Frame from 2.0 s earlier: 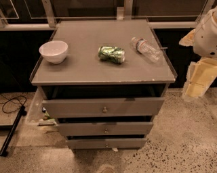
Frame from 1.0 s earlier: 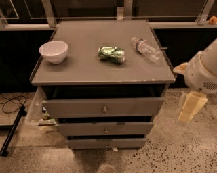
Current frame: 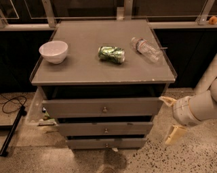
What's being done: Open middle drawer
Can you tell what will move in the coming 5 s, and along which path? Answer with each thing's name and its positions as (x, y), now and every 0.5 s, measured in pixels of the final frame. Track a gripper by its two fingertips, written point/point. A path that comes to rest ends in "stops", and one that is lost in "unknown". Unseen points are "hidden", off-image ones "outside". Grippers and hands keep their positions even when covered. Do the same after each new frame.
robot gripper: (159, 98)/(167, 144) (157, 100)/(163, 146) (150, 107)/(153, 150) (143, 112)/(145, 152) (137, 116)/(137, 154) (134, 118)/(133, 155) (132, 119)/(130, 154) (130, 119)/(128, 152) (129, 116)/(125, 149) (129, 115)/(125, 145) (130, 115)/(125, 143)

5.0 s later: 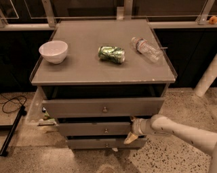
gray drawer with metal knob: (104, 126) (104, 126) (104, 127) (104, 129) (103, 130) (103, 132) (103, 133) (103, 133) (104, 132) (103, 133) (103, 138)
robot gripper: (130, 115)/(125, 143) (130, 115)/(125, 143) (130, 116)/(124, 138) (127, 121)/(125, 133) (128, 124)/(127, 133) (129, 127)/(128, 137) (130, 127)/(128, 137) (130, 127)/(128, 137) (131, 124)/(128, 140) (135, 126)/(131, 149) (136, 137)/(134, 152)

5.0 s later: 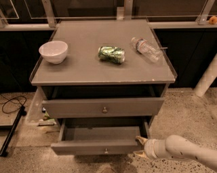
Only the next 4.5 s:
gray drawer with metal knob: (103, 138) (102, 143) (102, 143) (102, 143) (102, 143) (102, 144) stops
robot gripper: (136, 137)/(134, 152) (137, 149)/(136, 161) (137, 149)/(136, 161) (137, 148)/(136, 162) (137, 145)/(136, 166) (143, 151)/(142, 171) (145, 154)/(144, 172) stops

